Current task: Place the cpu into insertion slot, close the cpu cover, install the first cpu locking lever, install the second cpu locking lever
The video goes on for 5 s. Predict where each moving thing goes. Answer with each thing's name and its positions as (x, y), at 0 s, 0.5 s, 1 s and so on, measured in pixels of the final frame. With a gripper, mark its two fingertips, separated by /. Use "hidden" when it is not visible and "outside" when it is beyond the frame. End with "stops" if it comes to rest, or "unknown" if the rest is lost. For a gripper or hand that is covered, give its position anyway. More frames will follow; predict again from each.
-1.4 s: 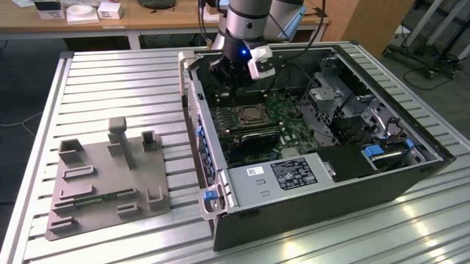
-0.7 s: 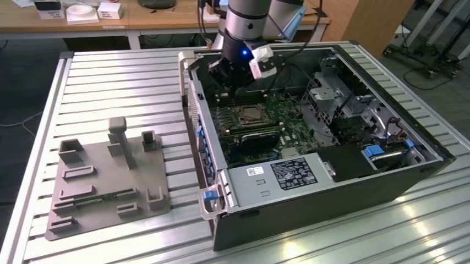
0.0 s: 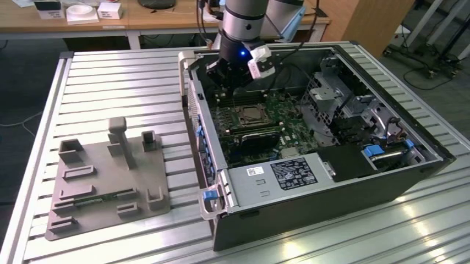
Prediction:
metal cpu locking lever: (234, 99) (234, 99) (234, 99) (234, 99) (234, 98) (234, 98) (238, 99) (242, 99) stops
gripper: (229, 99)/(229, 99) (228, 96)/(228, 96) (227, 94)/(227, 94) (226, 93)/(226, 93) (227, 93)/(226, 93) (229, 93)/(229, 93) (232, 92)/(232, 92) (235, 92)/(235, 92) (238, 92)/(238, 92) (240, 93)/(240, 93) (243, 94)/(243, 94)

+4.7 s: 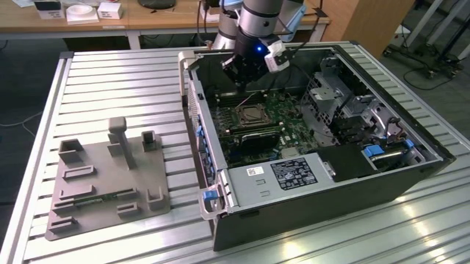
gripper: (241, 93)/(241, 93) (244, 94)/(244, 94) (245, 95)/(245, 95) (246, 95)/(246, 95) (247, 95)/(247, 95) (248, 96)/(248, 96) (249, 97)/(249, 97) (249, 97)/(249, 97) (250, 97)/(250, 97) stops

